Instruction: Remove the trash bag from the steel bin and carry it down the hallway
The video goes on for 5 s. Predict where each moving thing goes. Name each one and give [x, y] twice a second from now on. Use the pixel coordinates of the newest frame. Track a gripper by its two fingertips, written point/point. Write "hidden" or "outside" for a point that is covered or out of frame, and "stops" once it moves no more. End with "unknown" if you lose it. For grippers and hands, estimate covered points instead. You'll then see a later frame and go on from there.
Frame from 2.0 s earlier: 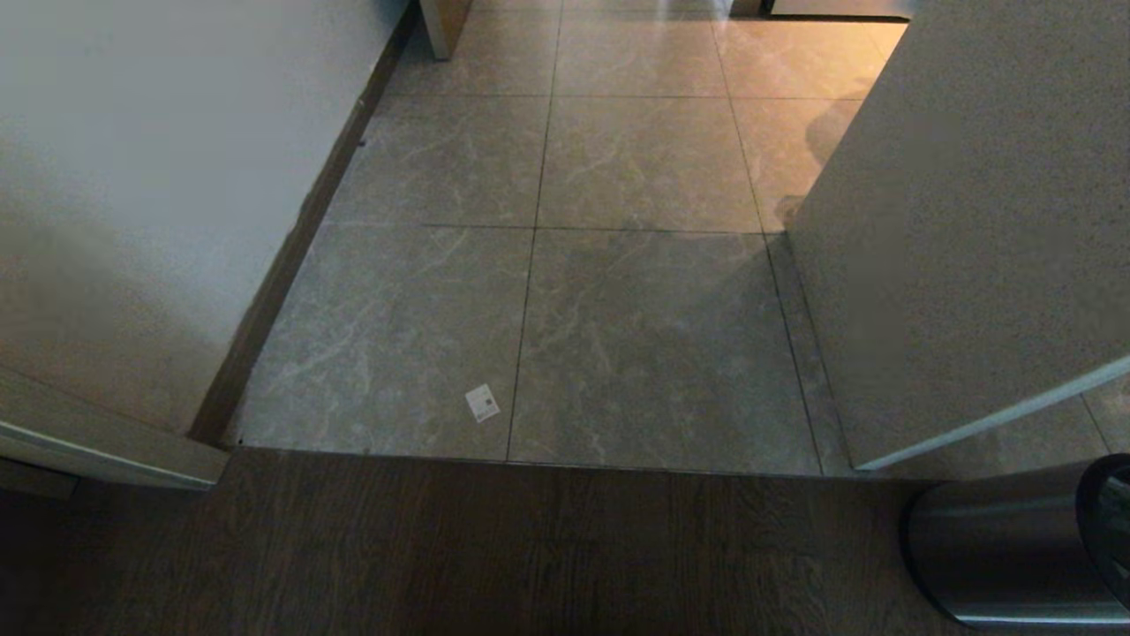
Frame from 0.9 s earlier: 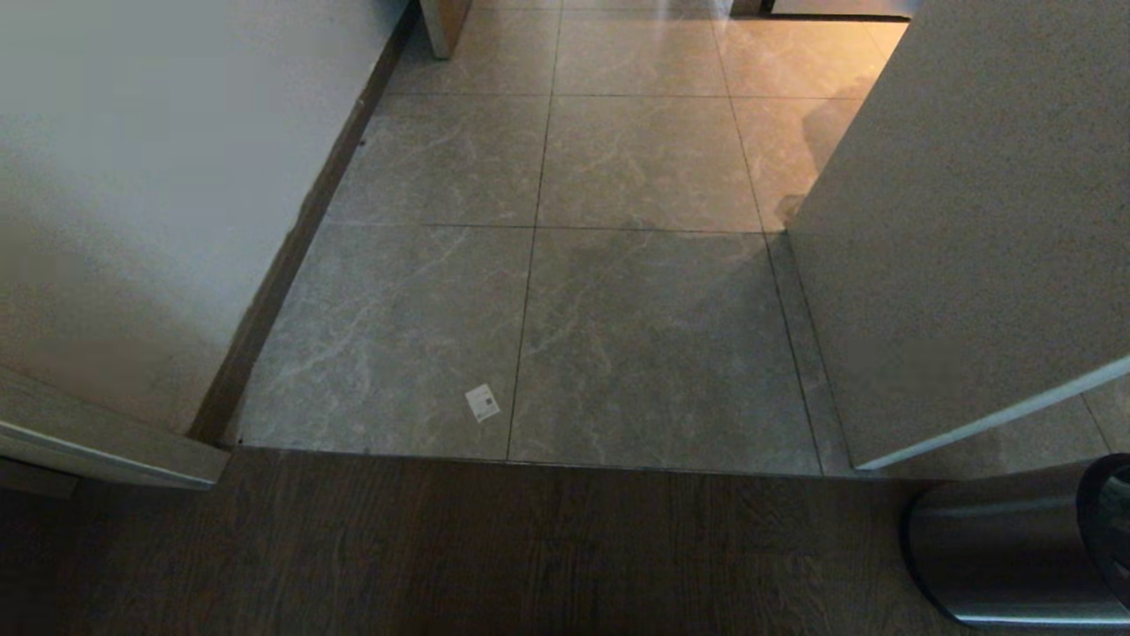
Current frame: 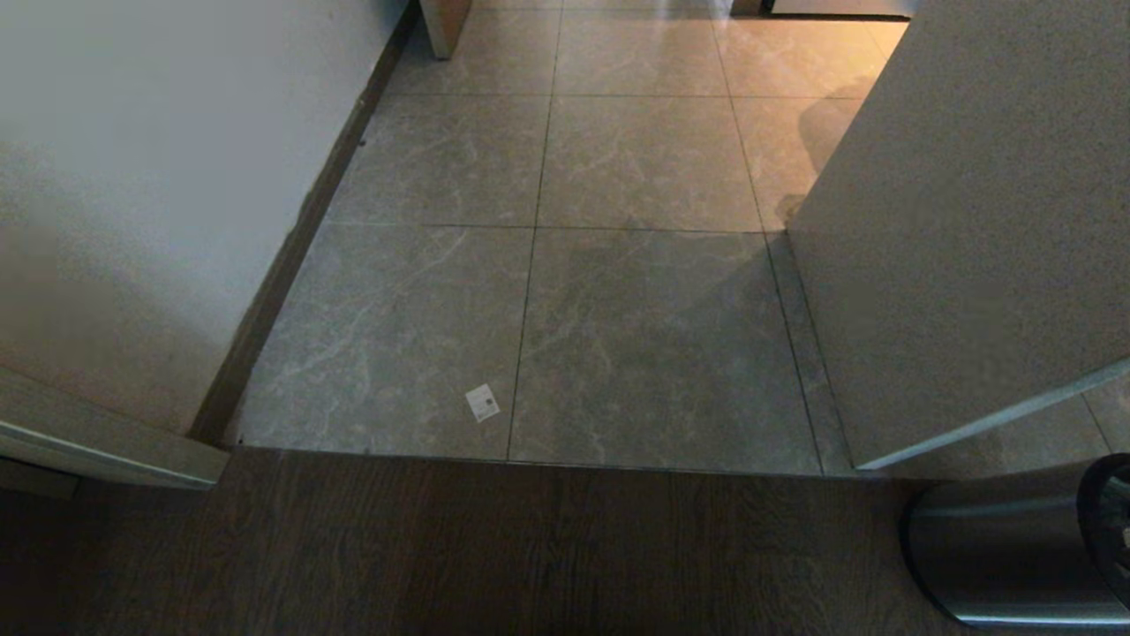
steel trash bin: [1033, 548] [1033, 548] [1033, 548] [1033, 548] [1033, 548] [1033, 548] [1033, 548] [1033, 548] [1036, 548] [1048, 550] [1063, 554]
right gripper: [1123, 534]/[1128, 521] [1098, 548]/[1128, 528] [1076, 532]/[1122, 513] [1060, 532]/[1111, 512] [1072, 555]/[1123, 532] [1054, 548]/[1104, 528] [1040, 542]/[1090, 526] [1039, 545]/[1085, 532] [1052, 546]/[1090, 537] [1081, 545]/[1108, 538] [1116, 546]/[1128, 541]

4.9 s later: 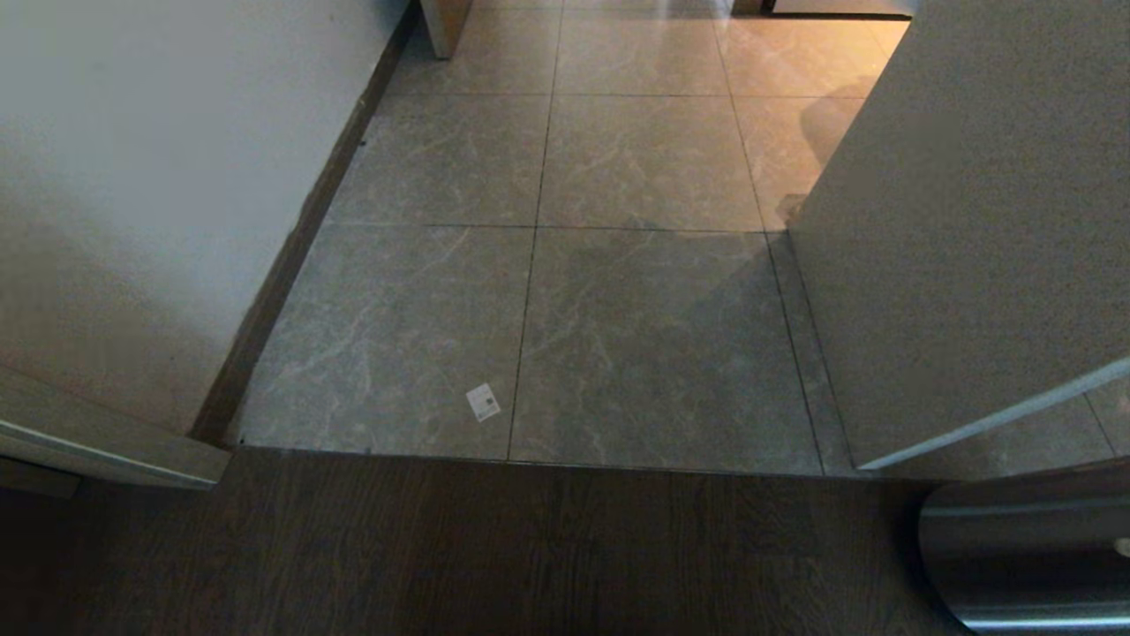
steel trash bin: [1063, 555] [1065, 551] [1055, 554] [1046, 555] [1037, 556] [1029, 556] stops

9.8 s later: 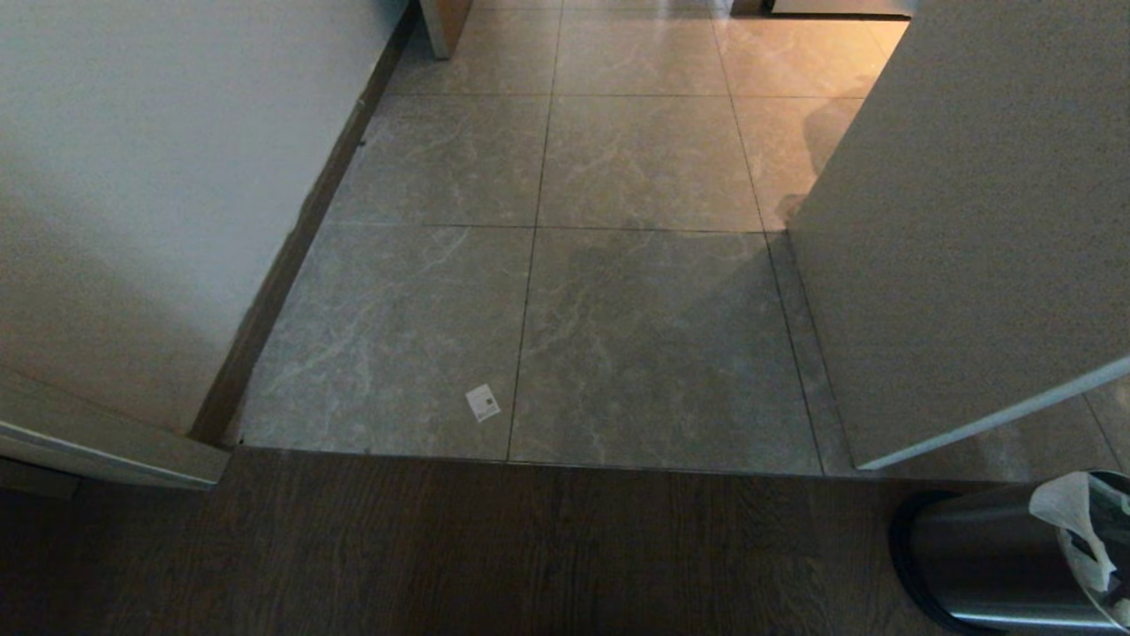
right gripper: outside outside [1114, 526]/[1125, 450] [1114, 528]/[1125, 469] [1113, 531]/[1125, 500] [1112, 534]/[1125, 525] outside outside outside outside outside

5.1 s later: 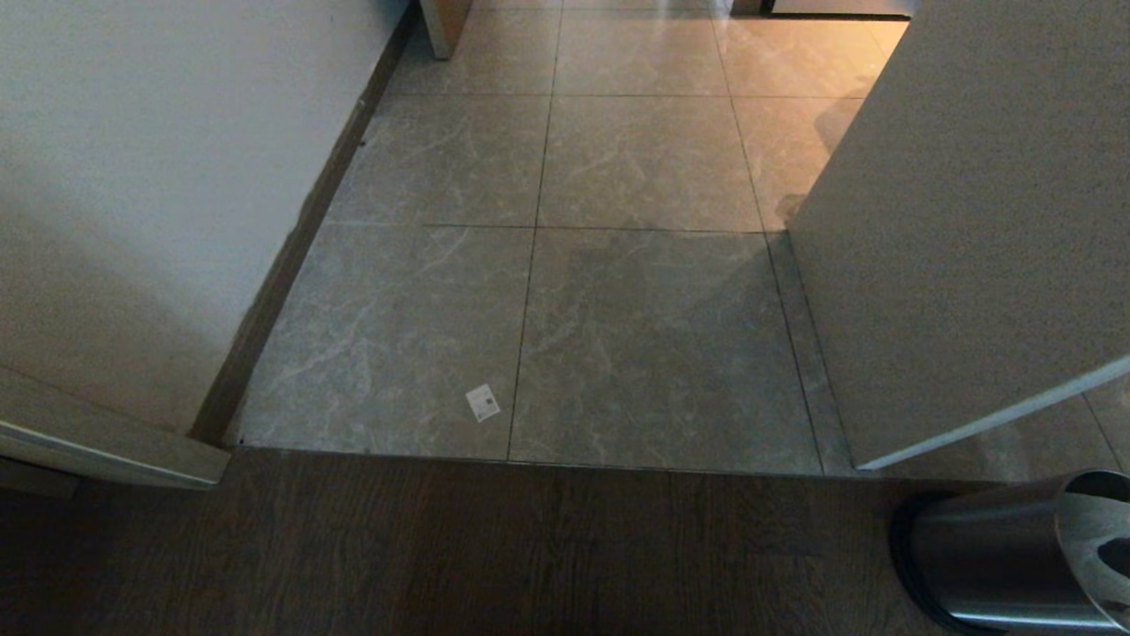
white plastic trash bag with green print: [1105, 556] [1105, 556] [1105, 556] [1105, 556] [1105, 556] [1105, 556] [1105, 556] [1105, 556] [1110, 552] [1089, 515] [1056, 484]

